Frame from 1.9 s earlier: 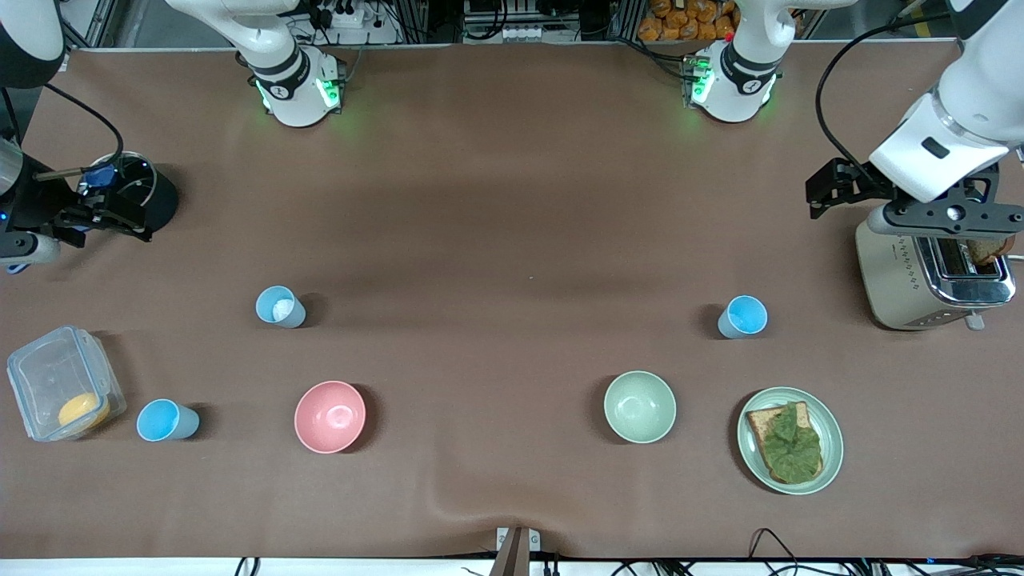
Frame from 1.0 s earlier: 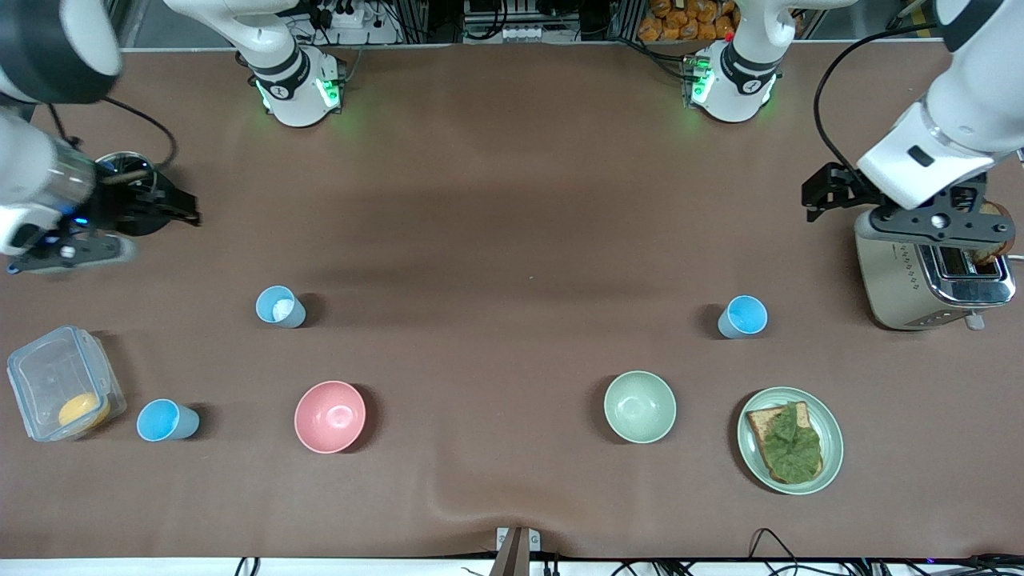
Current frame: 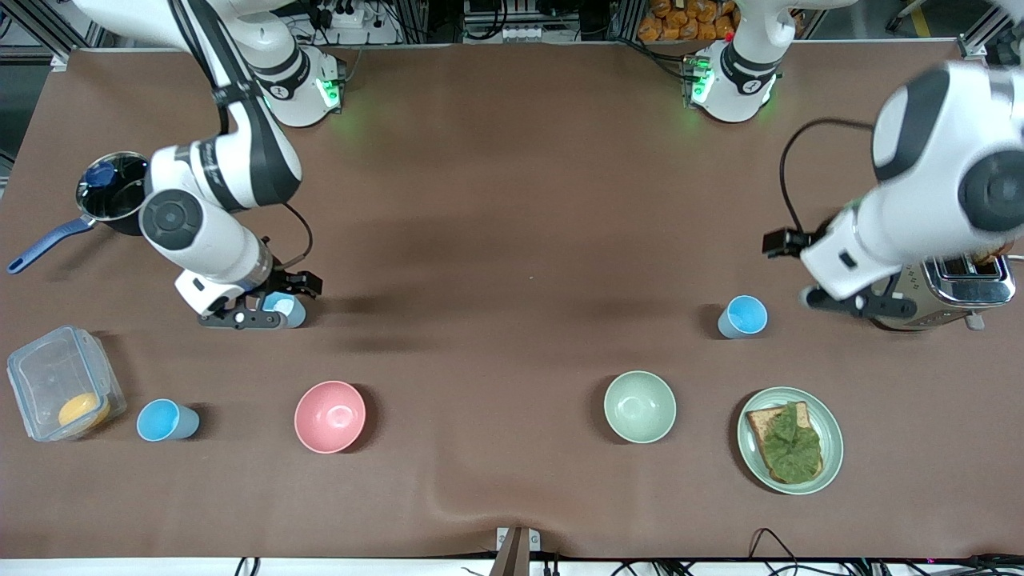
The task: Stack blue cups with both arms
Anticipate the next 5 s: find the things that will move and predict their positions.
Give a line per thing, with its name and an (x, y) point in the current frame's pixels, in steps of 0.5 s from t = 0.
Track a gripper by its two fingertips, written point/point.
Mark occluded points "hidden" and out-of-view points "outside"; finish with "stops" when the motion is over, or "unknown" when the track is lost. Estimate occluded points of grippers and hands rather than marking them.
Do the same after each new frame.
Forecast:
bright blue cup: (742, 317) (742, 317) (742, 317) (742, 317) (742, 317) (742, 317) (741, 316) (741, 315) (741, 315) (732, 315) (685, 316)
robot's left gripper: (773, 254)/(832, 260) (840, 278)/(891, 277) (810, 309)/(858, 302) (783, 334)/(827, 323) (756, 336)/(799, 321) (753, 330)/(795, 315) (749, 323)/(790, 307) (750, 317)/(791, 301) (745, 319)/(784, 304) (750, 316)/(766, 309) (727, 318)/(728, 318)
robot's right gripper: (262, 293)/(310, 295) (272, 304)/(317, 304) (287, 309)/(310, 309) (284, 310)/(285, 310) (343, 286)/(345, 286) (451, 259)/(452, 259) (484, 264)/(485, 264) (493, 270)/(494, 271) (495, 273)/(501, 276) (464, 272)/(500, 292) (354, 292)/(404, 306)

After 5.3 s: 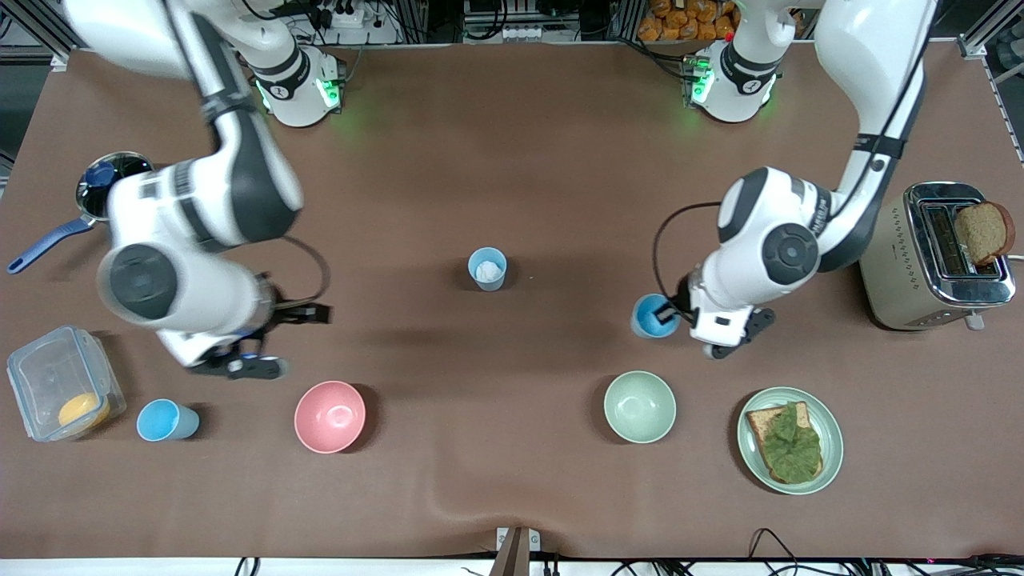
bright blue cup: (654, 317) (584, 293) (526, 262) (512, 257) (500, 256) (491, 261) stops
robot's left gripper: (664, 309)/(665, 308) (592, 282)/(594, 281) (536, 252)/(537, 250) (522, 247)/(524, 246) (508, 240)/(509, 239) (502, 246)/(503, 245) (497, 245)/(498, 243) (498, 259)/(509, 241) (527, 289)/(561, 259) (613, 337)/(657, 317) (700, 359)/(752, 350)
robot's right gripper: (261, 313)/(315, 317) (185, 319)/(239, 313) (141, 279)/(201, 271) (110, 233)/(168, 228) (72, 221)/(136, 216) stops

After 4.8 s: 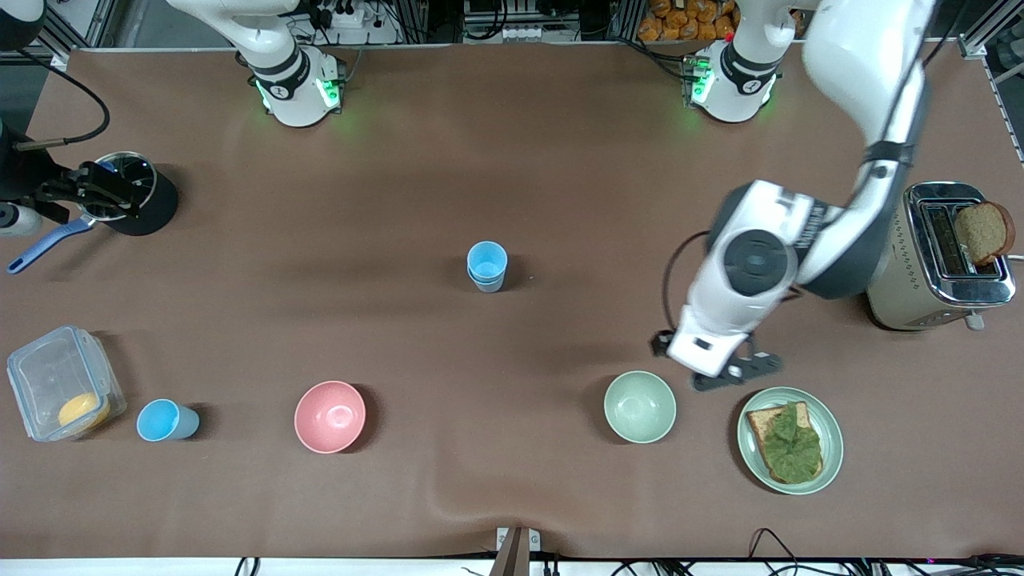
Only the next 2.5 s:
robot's left gripper: (667, 353)/(716, 339) (751, 338)/(812, 333) (853, 248)/(925, 244) (909, 196)/(984, 191) (893, 201)/(965, 192) (867, 199)/(937, 196)

